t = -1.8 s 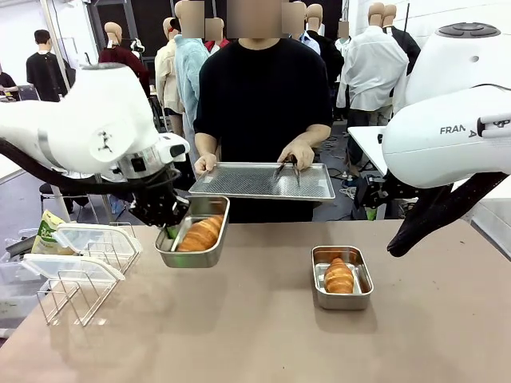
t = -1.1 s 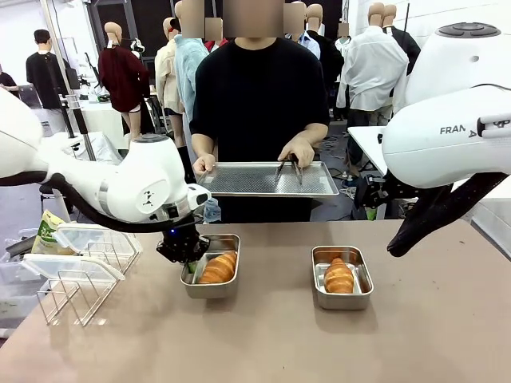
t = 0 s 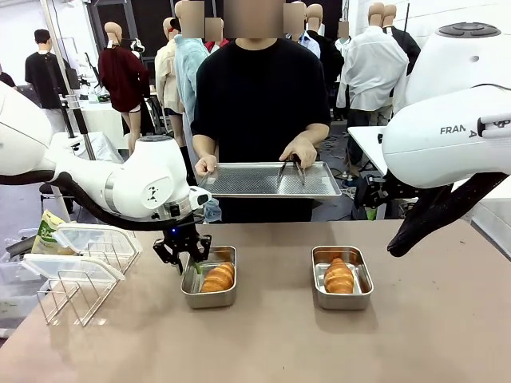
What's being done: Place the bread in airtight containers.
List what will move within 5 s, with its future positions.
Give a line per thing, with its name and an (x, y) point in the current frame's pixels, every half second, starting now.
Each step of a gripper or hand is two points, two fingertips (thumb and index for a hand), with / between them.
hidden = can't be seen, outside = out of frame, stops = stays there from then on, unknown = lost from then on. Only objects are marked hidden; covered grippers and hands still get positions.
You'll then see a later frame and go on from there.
perforated metal tray: (267, 180) (268, 179) (269, 179) (270, 180) (275, 178) (322, 166) hidden hidden hidden hidden hidden
black-handled metal tongs: (292, 168) (293, 168) (293, 168) (294, 168) (298, 166) (335, 153) hidden hidden hidden hidden hidden
hand on the left: (211, 170)/(204, 175) (211, 170)/(205, 175) (212, 170)/(206, 175) (212, 171)/(206, 176) (215, 169)/(209, 175) (267, 165)/(270, 173) outside outside outside outside (202, 223)/(196, 227)
hand on the right: (280, 160)/(302, 168) (281, 160)/(303, 168) (281, 160)/(304, 168) (282, 160)/(304, 168) (286, 158)/(307, 165) (335, 147)/(351, 150) (370, 143)/(384, 147) outside outside outside (306, 222)/(311, 228)
robot's left gripper: (199, 272)/(183, 273) (203, 270)/(172, 271) (203, 270)/(170, 272) (203, 270)/(170, 272) (203, 269)/(169, 270) (182, 246)/(148, 245) (143, 235)/(114, 227) (86, 234)/(73, 209) (60, 253)/(69, 220) (42, 275)/(66, 243) (49, 266)/(75, 235)

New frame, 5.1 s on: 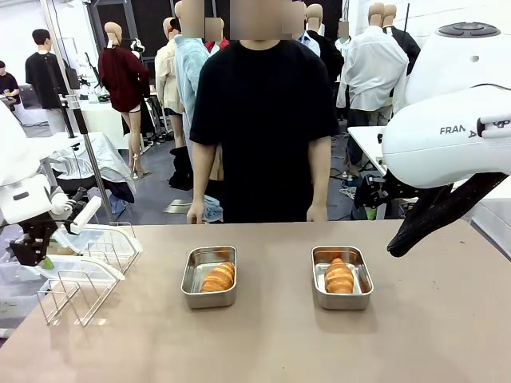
clear plastic lid: (73, 269) (73, 269) (73, 269) (73, 269) (73, 269) (73, 269) (72, 267) (71, 266) (68, 262) (59, 246) (50, 231)
hand on the left: (200, 223)/(194, 227) (181, 226)/(176, 232) (208, 225)/(201, 231) (212, 223)/(206, 229) stops
hand on the right: (309, 222)/(315, 228) (294, 214)/(297, 219) (307, 220)/(314, 223) (316, 218)/(321, 223) (314, 218)/(319, 223) stops
robot's left gripper: (49, 267)/(75, 236) (48, 268)/(74, 237) (48, 268)/(74, 237) (51, 272)/(77, 241) (61, 281)/(84, 251) (64, 280)/(82, 255) (69, 274)/(77, 263) (72, 267)/(73, 266) (66, 263)/(68, 261) (47, 243)/(49, 241) (40, 228)/(43, 226)

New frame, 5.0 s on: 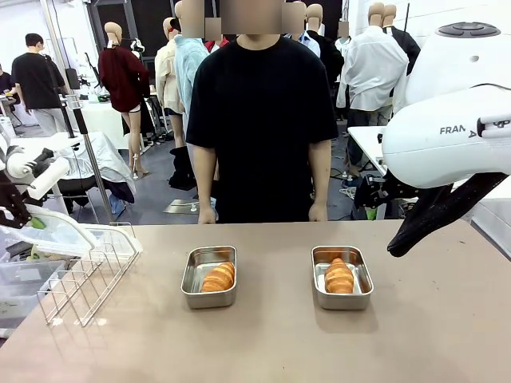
clear plastic lid: (50, 231) (106, 184) (174, 153) (231, 164) (232, 157) (236, 166) stops
hand on the right: (311, 219)/(316, 225) (311, 219)/(316, 226) (311, 219)/(317, 226) (311, 219)/(317, 226) (311, 219)/(317, 226) (312, 219)/(317, 226) (274, 164)/(283, 191) (257, 169)/(258, 180) stops
robot's left gripper: (40, 228)/(43, 226) (87, 189)/(89, 186) (165, 134)/(167, 132) (220, 161)/(222, 159) (223, 156)/(225, 153) (226, 164)/(228, 162) stops

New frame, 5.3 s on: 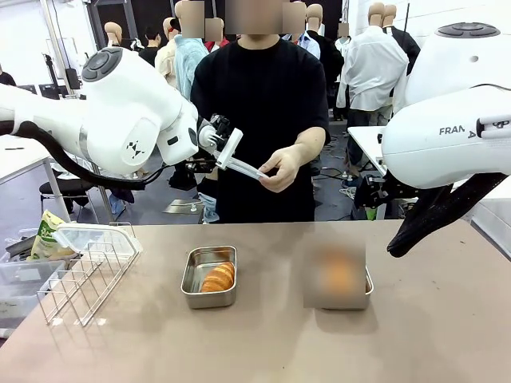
clear plastic lid: (237, 165) (239, 166) (240, 166) (243, 168) (284, 199) (338, 246) (342, 270) stops
hand on the left: outside outside outside outside outside (310, 238)/(301, 249) (316, 256)/(304, 269) (322, 237)/(318, 251) (331, 213)/(333, 231) (333, 223)/(333, 239) (310, 215)/(311, 230)
hand on the right: (260, 170)/(260, 180) (262, 170)/(263, 180) (263, 170)/(263, 180) (263, 171)/(262, 180) (304, 196)/(308, 205) (358, 234)/(372, 244) (361, 259)/(378, 269) (350, 266)/(365, 276) (333, 279)/(347, 297) (330, 288)/(340, 308) (335, 249)/(346, 263)
robot's left gripper: (224, 167)/(232, 153) (219, 173)/(234, 145) (216, 173)/(234, 141) (217, 174)/(234, 142) (217, 174)/(234, 142) (211, 171)/(228, 139) (120, 182)/(145, 153) (70, 233)/(98, 208) (74, 247)/(98, 221) stops

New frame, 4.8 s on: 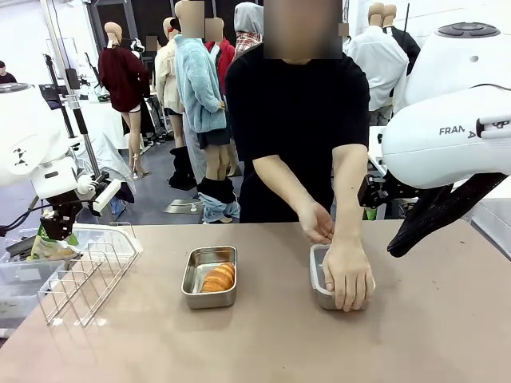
clear plastic lid: (97, 240) (97, 240) (97, 240) (97, 240) (97, 240) (97, 240) (97, 240) (96, 241) (93, 237) (86, 227) (88, 204)
hand on the left: (332, 229)/(331, 241) (277, 195)/(279, 214) (191, 222)/(186, 227) (200, 222)/(196, 227) (210, 221)/(205, 227) (214, 221)/(209, 227) stops
hand on the right: (330, 289)/(339, 308) (342, 188)/(356, 195) (292, 197)/(295, 203) (300, 206)/(303, 211) (307, 215)/(312, 220) (310, 219)/(315, 223) stops
robot's left gripper: (74, 243)/(98, 217) (74, 243)/(98, 217) (74, 243)/(98, 217) (74, 243)/(98, 217) (76, 245)/(100, 219) (83, 247)/(103, 223) (87, 251)/(100, 233) (93, 245)/(98, 238) (95, 240)/(96, 238) (85, 228)/(86, 226) (75, 203)/(77, 201)

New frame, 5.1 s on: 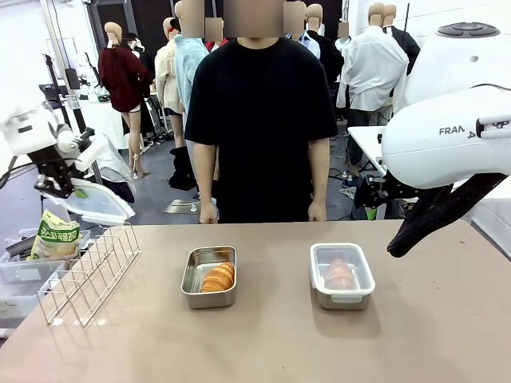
clear plastic lid: (89, 199) (157, 168) (208, 147) (218, 146) stops
hand on the left: (216, 221)/(210, 227) (216, 222)/(210, 227) (216, 222)/(211, 227) (216, 222)/(211, 227) (217, 222)/(211, 227) (211, 193)/(205, 199) (200, 144)/(196, 152) (190, 143)/(187, 153) (190, 143)/(187, 154) (199, 144)/(197, 152) (203, 144)/(200, 152)
hand on the right: (311, 219)/(315, 224) (311, 219)/(316, 224) (311, 219)/(316, 224) (311, 219)/(316, 224) (311, 219)/(316, 224) (284, 192)/(287, 200) (239, 147)/(238, 160) stops
robot's left gripper: (80, 199)/(82, 197) (152, 163)/(153, 160) (205, 144)/(206, 142) (207, 144)/(208, 142) stops

